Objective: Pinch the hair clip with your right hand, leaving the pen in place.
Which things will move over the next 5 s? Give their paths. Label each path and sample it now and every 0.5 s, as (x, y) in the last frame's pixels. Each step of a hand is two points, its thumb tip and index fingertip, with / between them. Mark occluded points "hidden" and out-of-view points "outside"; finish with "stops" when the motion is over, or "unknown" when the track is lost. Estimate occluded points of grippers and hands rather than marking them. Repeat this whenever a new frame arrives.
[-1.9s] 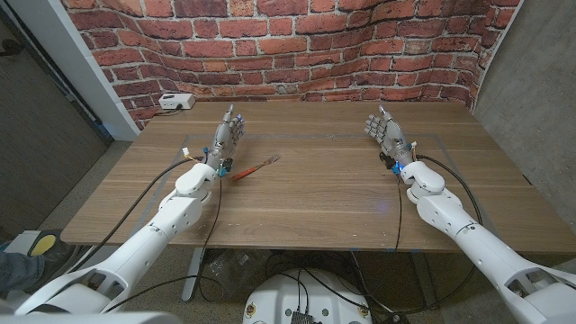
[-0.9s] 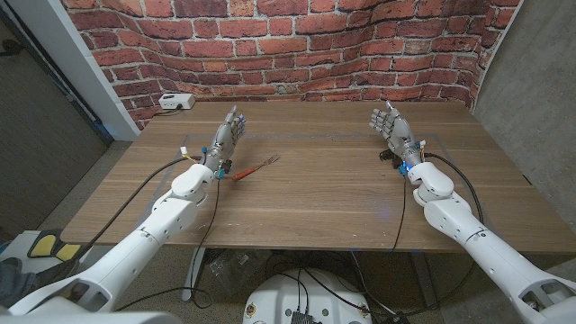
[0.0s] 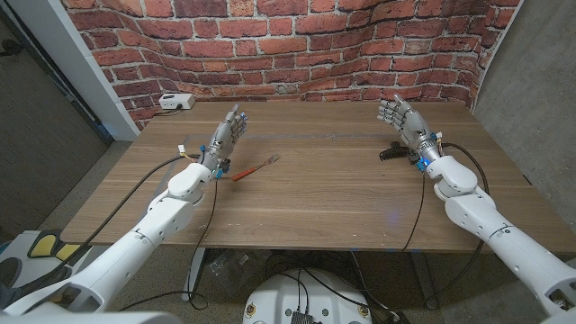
right robot hand: (395, 95)/(382, 102) (403, 95)/(390, 101) (410, 99)/(397, 103) (414, 102)/(405, 104) (411, 106)/(407, 102) (407, 109)/(408, 102) (404, 113)/(407, 101) (403, 118)/(405, 102) (402, 123)/(402, 104) (402, 128)/(400, 107) (400, 135)/(397, 112)

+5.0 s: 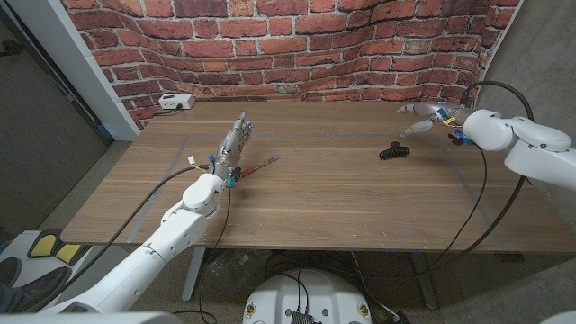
right robot hand: (400, 135)/(397, 112) (400, 140)/(395, 117) (400, 144)/(393, 121) (399, 147)/(390, 127) (399, 150)/(389, 131) (399, 153)/(388, 135) (399, 154)/(388, 139) (398, 154)/(388, 141) (397, 153)/(389, 142) (397, 152)/(389, 141) (397, 149)/(388, 137)

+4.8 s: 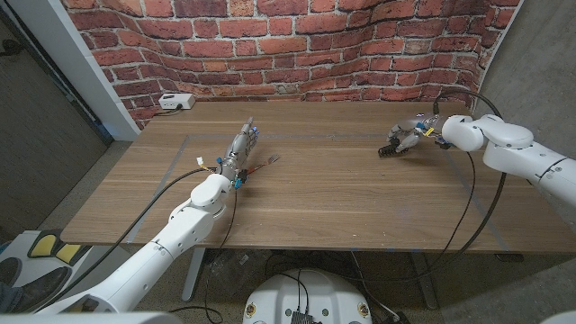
black claw hair clip: (392, 148) (392, 143) (391, 139) (391, 137) stops
right robot hand: (397, 150)/(389, 140) (396, 146)/(388, 134) (395, 142)/(387, 131) (394, 140)/(386, 129) (392, 138)/(386, 127) (390, 135)/(386, 126) (389, 133)/(387, 125) (389, 130)/(388, 125) stops

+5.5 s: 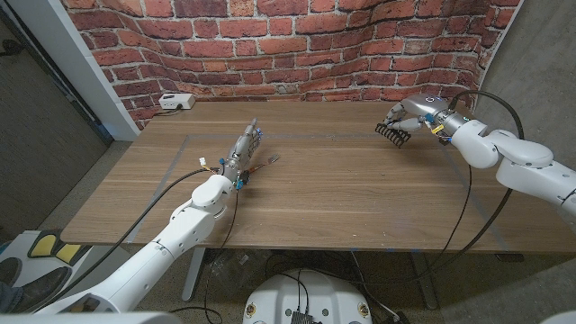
black claw hair clip: (393, 133) (394, 134) (395, 135) (395, 135) (396, 136) (397, 138) (398, 140) (401, 143) (405, 145) stops
right robot hand: (387, 126)/(384, 123) (388, 127)/(385, 124) (389, 127)/(386, 124) (390, 129)/(385, 125) (390, 131)/(385, 126) (390, 133)/(386, 128) (391, 136)/(387, 130) (393, 138)/(391, 133) (397, 141)/(396, 135) (400, 143)/(399, 136) (401, 144)/(402, 135)

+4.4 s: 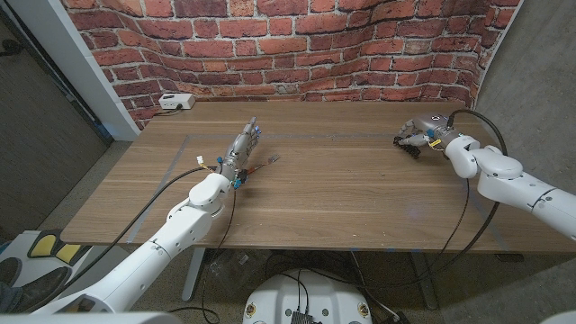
right robot hand: (400, 142)/(399, 136) (400, 144)/(401, 135) (401, 145)/(404, 134) (402, 146)/(405, 133) (402, 146)/(407, 131) (400, 141)/(409, 124) (396, 131)/(407, 116) (390, 118)/(402, 109) (385, 108)/(395, 104) (383, 101)/(388, 101) (385, 98)/(384, 101)

